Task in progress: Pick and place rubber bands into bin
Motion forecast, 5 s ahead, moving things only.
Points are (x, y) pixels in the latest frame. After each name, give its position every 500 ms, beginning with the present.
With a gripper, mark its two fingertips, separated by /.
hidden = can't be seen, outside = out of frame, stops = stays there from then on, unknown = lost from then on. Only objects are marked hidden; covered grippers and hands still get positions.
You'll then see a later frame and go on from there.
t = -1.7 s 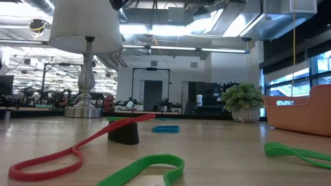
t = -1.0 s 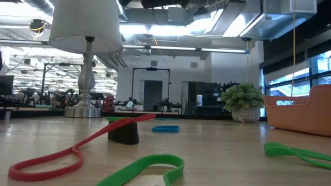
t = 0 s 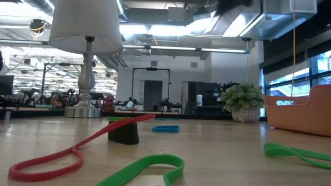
long green rubber band: (300, 154) (300, 154) (300, 154) (300, 154) (300, 154) (300, 154) (300, 154) (303, 140) (305, 90) (306, 39) hidden
robot's left gripper: outside outside (119, 1)/(119, 1) (107, 4)/(107, 4) (98, 11)/(98, 11) outside outside outside outside outside outside
robot's right gripper: (214, 14)/(214, 14) (301, 76)/(301, 76) outside (319, 78)/outside outside outside/(254, 14) outside outside outside (326, 36)/(326, 36) outside

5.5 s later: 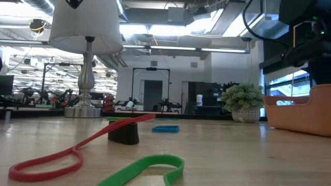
wide blue rubber band: (165, 129) (165, 129) (165, 129) (165, 129) (166, 129) (167, 119) (171, 82) hidden hidden hidden hidden
robot's left gripper: outside outside outside outside outside (86, 0)/(86, 0) (84, 8)/(84, 8) (94, 28)/(94, 28) (120, 39)/(120, 39) (95, 49)/(95, 49) (41, 53)/(34, 48)
robot's right gripper: outside (295, 57)/(305, 62) (198, 32)/(201, 39) (165, 86)/(166, 89) (168, 118)/(167, 118) (173, 128)/(173, 128) (192, 62)/(192, 62) (273, 56)/(273, 56) (320, 100)/(320, 100) (319, 100)/(321, 102) (304, 55)/(308, 64)

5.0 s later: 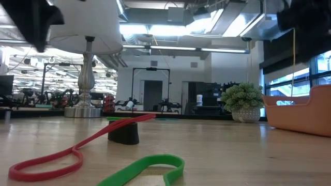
short green rubber band: hidden hidden hidden hidden (99, 44) (132, 27) (141, 29) (150, 44) (236, 40) (307, 93) hidden
robot's left gripper: (41, 53)/(34, 48) outside outside (24, 59)/(24, 59) (98, 44)/(98, 44) (132, 32)/(132, 32) (138, 29)/(138, 29) (141, 29)/(140, 28) (136, 10)/(135, 5) (134, 5)/(133, 1) (133, 6)/(134, 0)
robot's right gripper: (304, 55)/(308, 64) outside/(267, 10) (257, 0)/(258, 16) (229, 23)/(231, 35) outside/(154, 11) (131, 16)/(137, 32) (130, 20)/(135, 28) (142, 35)/(142, 36) (226, 38)/(226, 38) (302, 94)/(302, 94) (310, 107)/(317, 106)

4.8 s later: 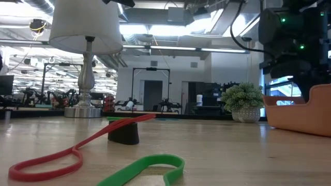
thin green rubber band: (119, 119) (119, 119) (119, 119) (119, 119) (119, 119) (128, 111) hidden hidden hidden hidden (161, 42)
robot's left gripper: (134, 6)/(133, 0) (134, 7)/(134, 1) (136, 27)/(139, 24) (123, 87)/(127, 87) (115, 119)/(119, 121) (127, 112)/(127, 112) (143, 77)/(143, 77) (146, 91)/(151, 91) (136, 123)/(144, 124) (140, 108)/(140, 108) (160, 37)/(160, 37)
robot's right gripper: (313, 107)/(316, 107) (307, 102)/(319, 101) (294, 88)/(301, 92) (269, 56)/(275, 66) (249, 24)/(255, 36) (243, 15)/(246, 28) (226, 20)/(228, 32) (224, 28)/(226, 39) (223, 27)/(226, 38) (218, 19)/(220, 32) (196, 27)/(195, 34)

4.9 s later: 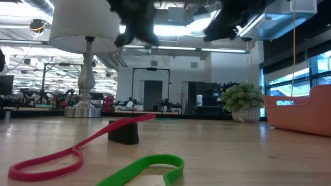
thin green rubber band: (157, 48) (177, 22) (172, 15) (176, 15) (187, 18) (235, 41) (299, 84) (294, 88) hidden hidden hidden
robot's left gripper: (157, 48)/(157, 48) (174, 12)/(174, 11) (178, 2)/(178, 2) outside (179, 6)/outside (173, 20)/(177, 13) (142, 55)/(143, 54) (121, 52)/(121, 52) (106, 48)/(106, 48) (105, 46)/(105, 46) (98, 41)/(98, 41)
robot's right gripper: (205, 31)/(205, 38) (184, 10)/(180, 14) (179, 10)/(178, 12) (178, 11)/(178, 12) (182, 17)/(182, 17) (231, 34)/(231, 34) (298, 82)/(298, 82) (305, 90)/(314, 90) (299, 95)/(313, 96) (302, 87)/(317, 87) (205, 27)/(213, 34)

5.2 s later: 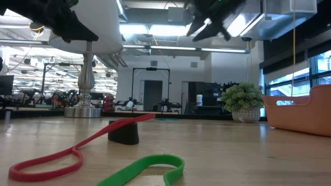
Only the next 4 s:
thin teal rubber band: (167, 119) (167, 119) (167, 119) (167, 119) (167, 119) (167, 119) (170, 120) (174, 120) (176, 120)
robot's left gripper: (98, 39)/(98, 39) (98, 43)/(98, 43) (94, 44)/(94, 44) (94, 44)/(94, 44) (93, 45)/(93, 45) stops
robot's right gripper: (188, 31)/(194, 37) (172, 84)/(178, 85) (165, 108)/(175, 110) (163, 112)/(168, 115) (155, 103)/(158, 106) (172, 108)/(175, 108) (176, 117)/(179, 117) (192, 123)/(192, 123) (189, 110)/(189, 110)

